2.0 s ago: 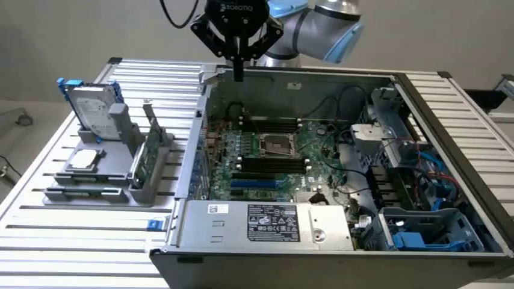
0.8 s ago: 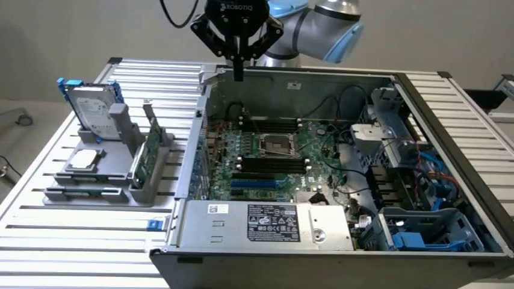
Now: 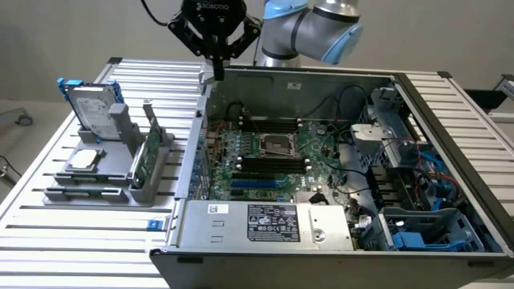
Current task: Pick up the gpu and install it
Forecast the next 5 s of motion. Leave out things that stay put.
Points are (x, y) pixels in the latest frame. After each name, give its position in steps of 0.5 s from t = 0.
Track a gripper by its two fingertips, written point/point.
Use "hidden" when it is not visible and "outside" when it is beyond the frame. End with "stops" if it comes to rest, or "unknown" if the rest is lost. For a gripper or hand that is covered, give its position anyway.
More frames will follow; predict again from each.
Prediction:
gripper: (220, 77)/(219, 77) (205, 78)/(205, 78) (192, 80)/(191, 80) (178, 83)/(178, 83) (165, 87)/(165, 86) (154, 90)/(154, 90) (143, 93)/(143, 93) (133, 96)/(133, 96) stops

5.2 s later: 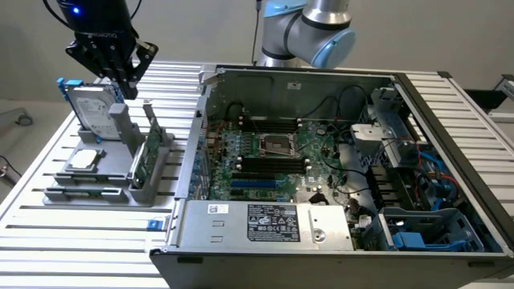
gripper: (133, 97)/(131, 97) (138, 97)/(125, 96) (141, 100)/(123, 99) (143, 104)/(124, 103) (144, 109)/(126, 107) (145, 113)/(127, 112) (146, 119)/(128, 118) (145, 126)/(127, 125) (145, 132)/(126, 131) (146, 135)/(127, 135) (144, 139)/(126, 139)

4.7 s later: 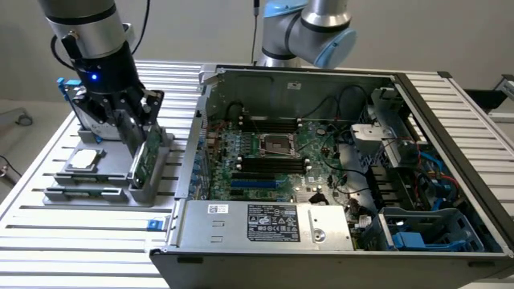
gripper: (145, 137)/(127, 137) (144, 140)/(126, 140) (145, 143)/(127, 143) (147, 144)/(129, 145) (148, 146)/(131, 146) (150, 147)/(133, 148) (150, 149)/(134, 150) (150, 150)/(135, 150) (147, 150)/(138, 150) stops

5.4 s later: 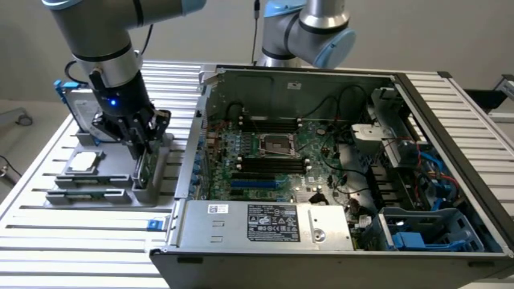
green graphics card: (148, 156) (148, 156) (148, 156) (148, 155) (147, 152) (145, 146) (142, 138) (140, 130) (147, 121) (156, 113) (166, 104)
gripper: (150, 150)/(141, 151) (150, 150)/(142, 150) (150, 150)/(142, 150) (150, 150)/(142, 150) (149, 147)/(141, 147) (146, 140)/(138, 140) (143, 131)/(134, 131) (141, 122)/(132, 123) (147, 113)/(138, 113) (157, 103)/(147, 103) (168, 93)/(157, 93)

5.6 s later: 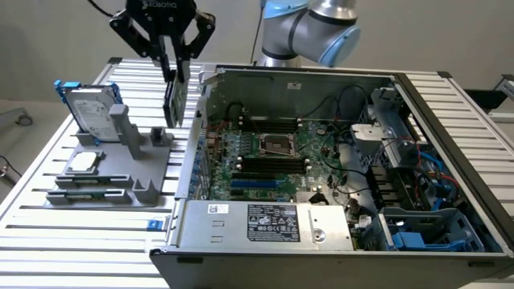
green graphics card: (177, 93) (189, 87) (202, 80) (217, 82) (232, 85) (248, 89) (263, 92) (277, 96) (280, 99) stops
gripper: (181, 79)/(171, 79) (194, 66)/(183, 66) (208, 65)/(197, 64) (223, 66)/(212, 66) (238, 70)/(227, 70) (252, 74)/(242, 74) (267, 78)/(256, 78) (280, 82)/(270, 82) (283, 88)/(273, 87) stops

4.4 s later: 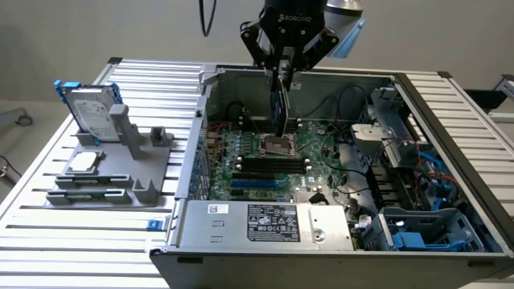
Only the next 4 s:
gripper: (283, 88)/(273, 88) (283, 88)/(273, 88) (283, 88)/(273, 88) (283, 88)/(273, 88) (290, 89)/(280, 88) (290, 89)/(281, 90) (290, 91)/(280, 92) (289, 93)/(280, 94) (288, 95)/(280, 97)

